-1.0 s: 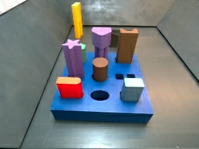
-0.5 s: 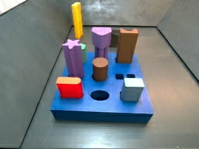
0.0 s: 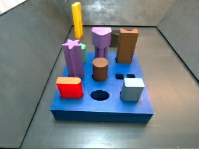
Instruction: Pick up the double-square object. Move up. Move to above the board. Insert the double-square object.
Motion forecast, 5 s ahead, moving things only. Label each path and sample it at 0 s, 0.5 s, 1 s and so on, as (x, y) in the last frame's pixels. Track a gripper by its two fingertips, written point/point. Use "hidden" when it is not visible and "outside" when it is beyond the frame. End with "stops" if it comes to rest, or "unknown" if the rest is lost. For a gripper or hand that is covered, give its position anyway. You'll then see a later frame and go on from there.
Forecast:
yellow double-square peg: (77, 20) (77, 20) (78, 20) (78, 19) (77, 17) (76, 15) (76, 7) (76, 0) (78, 0) (83, 0) (89, 0)
gripper: (88, 4)/(69, 3) (86, 13)/(69, 12) (88, 17)/(71, 15) (82, 17)/(74, 16) (81, 17)/(73, 16) (81, 10)/(73, 10) outside outside outside outside outside

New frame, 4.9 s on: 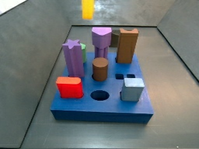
yellow double-square peg: (88, 0) (95, 0) (103, 0) (116, 4) (128, 11) (129, 20) (133, 30) (136, 39) (133, 46) (133, 50) (131, 54)
gripper: outside outside outside outside outside (137, 7)/(128, 4) (137, 26)/(132, 21) (140, 35)/(136, 27) (132, 44)/(129, 36) (138, 49)/(134, 41) (135, 51)/(132, 43)

